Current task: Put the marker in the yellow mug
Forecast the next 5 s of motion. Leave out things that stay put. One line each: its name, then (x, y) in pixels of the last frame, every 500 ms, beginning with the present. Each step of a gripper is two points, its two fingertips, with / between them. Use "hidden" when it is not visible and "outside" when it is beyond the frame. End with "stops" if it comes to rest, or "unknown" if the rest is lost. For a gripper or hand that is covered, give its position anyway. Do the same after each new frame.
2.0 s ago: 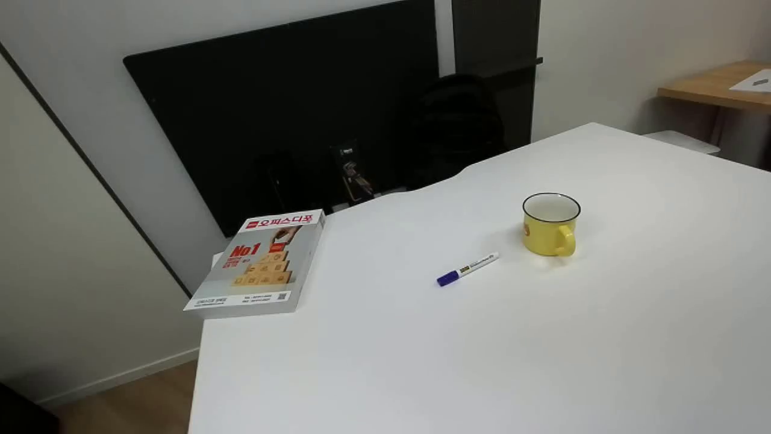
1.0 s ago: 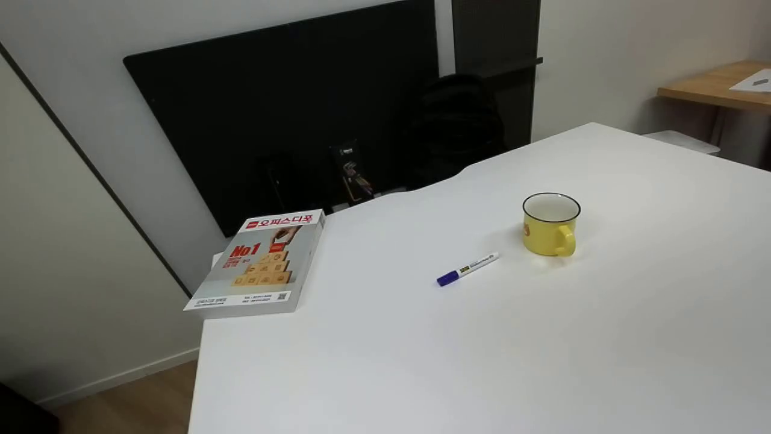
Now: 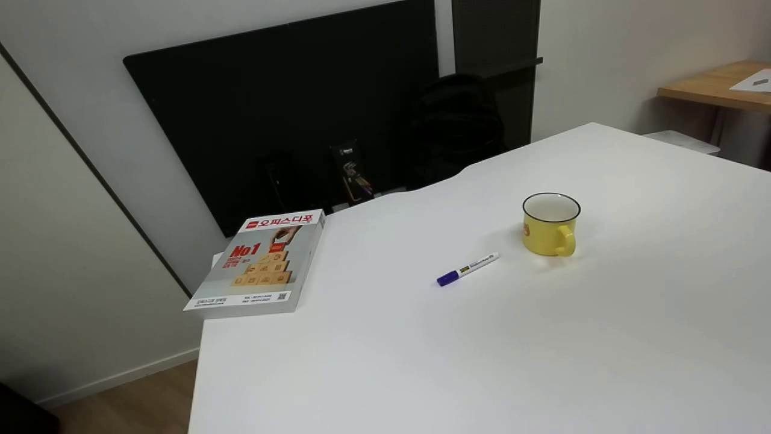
gripper: outside outside/(653, 10) outside/(653, 10) (743, 92)/(629, 71) (610, 188)/(538, 162) (509, 217)/(463, 191) (464, 224)/(430, 200) (457, 266)/(427, 243) (453, 280)/(426, 257) (457, 289)/(430, 265) (453, 288)/(435, 271)

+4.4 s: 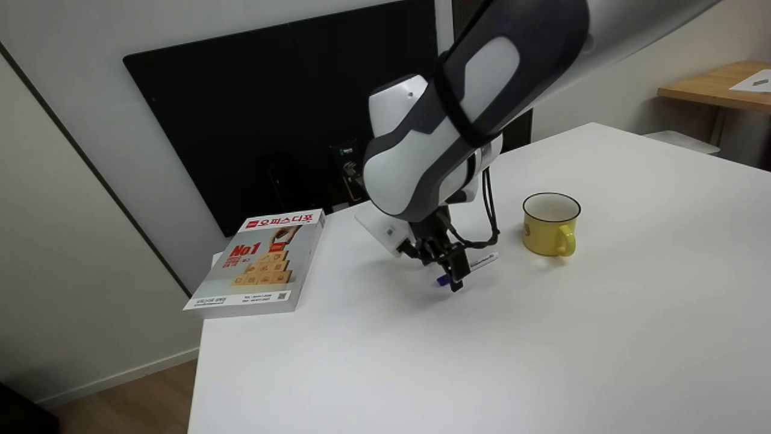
white marker with blue cap: (467, 269) (467, 269) (465, 264) (451, 238) (452, 207) (472, 182) (491, 172) (502, 170) (516, 186) (529, 208) (543, 206)
gripper: (456, 287)/(429, 263) (454, 289)/(434, 271) (447, 280)/(440, 273) (440, 257)/(434, 253) (423, 218)/(418, 214) (452, 191)/(448, 187) (469, 179)/(465, 176) (476, 167)/(473, 164) (495, 186)/(492, 183) (505, 208)/(501, 205) (519, 202)/(515, 199)

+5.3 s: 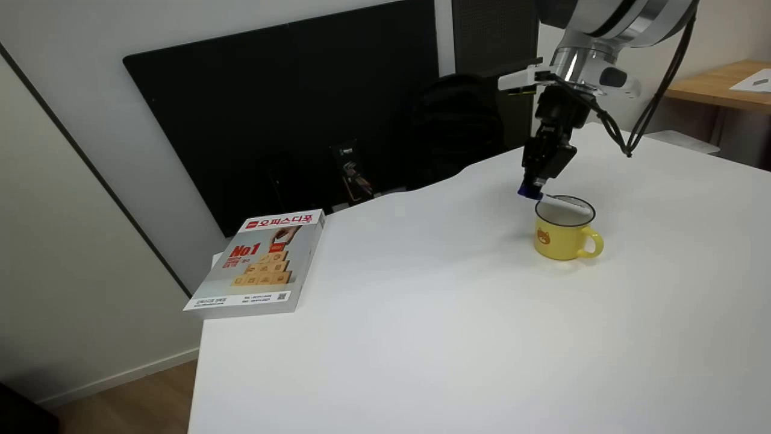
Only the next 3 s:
white marker with blue cap: (554, 203) (558, 221) stops
gripper: (531, 198)/(527, 195) (543, 203)/(528, 194) (537, 193)/(505, 182) (499, 165)/(451, 155) (494, 162)/(430, 158) (510, 166)/(441, 174) (525, 165)/(463, 183)

